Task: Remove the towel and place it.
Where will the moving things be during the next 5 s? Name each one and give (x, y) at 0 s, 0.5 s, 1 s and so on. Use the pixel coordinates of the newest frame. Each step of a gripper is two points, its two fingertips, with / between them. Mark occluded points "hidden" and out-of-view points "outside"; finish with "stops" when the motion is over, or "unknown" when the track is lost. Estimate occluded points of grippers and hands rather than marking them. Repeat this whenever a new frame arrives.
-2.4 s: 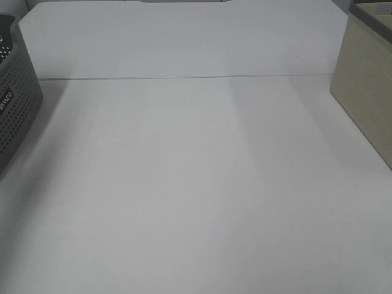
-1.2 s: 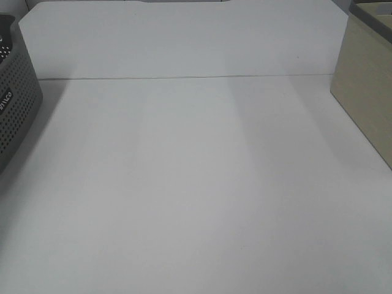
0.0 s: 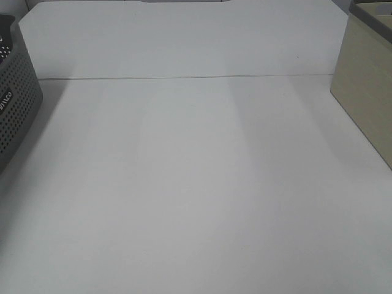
blue towel: hidden hidden hidden (2, 57) (8, 57) (38, 53) (85, 62) (132, 71) (174, 81) (204, 95) (234, 110)
right gripper: outside outside outside outside outside outside outside outside (252, 114)/(266, 90) (238, 117)/(254, 92) (224, 120)/(242, 95)

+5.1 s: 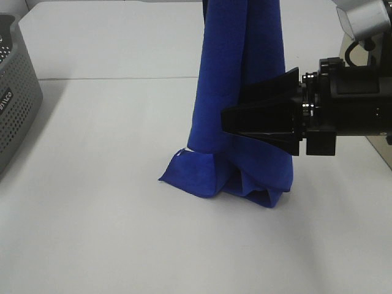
blue towel: (238, 111) (238, 111) (240, 110) (256, 109) (268, 98) (259, 90) (253, 101) (237, 116) (222, 131) (222, 99) (216, 52)
right gripper: (222, 121)/(240, 95) (218, 110)/(234, 95) (218, 104)/(228, 99) (263, 124)/(265, 119) (328, 126)/(327, 121) outside outside outside outside outside outside

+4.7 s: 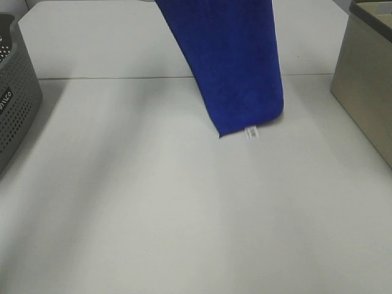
blue towel: (232, 59) (203, 45) (181, 38) (172, 44) (153, 60) (145, 94) (161, 92) (172, 71) (183, 50) (189, 38) (185, 45)

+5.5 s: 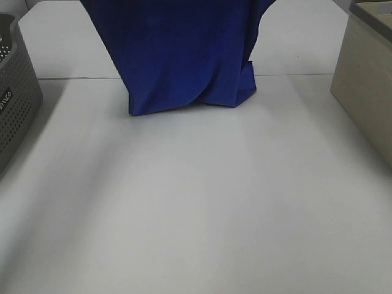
blue towel: (180, 50) (174, 61) (184, 121) (194, 177) (196, 202) (197, 209) (198, 208) (193, 208) (175, 205) stops
left gripper: outside (53, 51)/(59, 48) (39, 141)/(46, 137) (27, 241)/(35, 238) (18, 293)/(27, 290) outside outside outside outside outside (2, 176)/(44, 183)
right gripper: outside (267, 29)/(272, 32) (291, 128)/(298, 132) (309, 230)/(317, 235) (318, 277)/(327, 284) (328, 286)/(337, 292) outside outside outside outside (290, 172)/(322, 171)

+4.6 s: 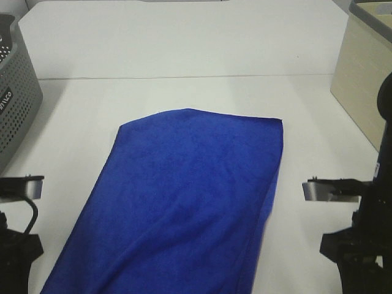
blue towel: (175, 205) (175, 205) (175, 205) (175, 205) (175, 205) (175, 205) (175, 205) (175, 205) (175, 205) (176, 205) (183, 199)
left gripper: outside (5, 172)/(46, 178) (46, 110)/(80, 114) (74, 102)/(103, 100) (100, 123)/(126, 118) (113, 123)/(136, 116) (123, 123)/(145, 115) (125, 123)/(147, 114) (137, 121)/(155, 115) (159, 118)/(163, 117) (153, 104)/(157, 102)
right gripper: outside (290, 169)/(322, 168) (287, 115)/(317, 123) (278, 101)/(301, 111) (280, 113)/(302, 121) (280, 120)/(302, 128) (279, 126)/(302, 135) (272, 125)/(294, 136) (257, 123)/(273, 133) (246, 124)/(249, 127) (250, 96)/(253, 99)

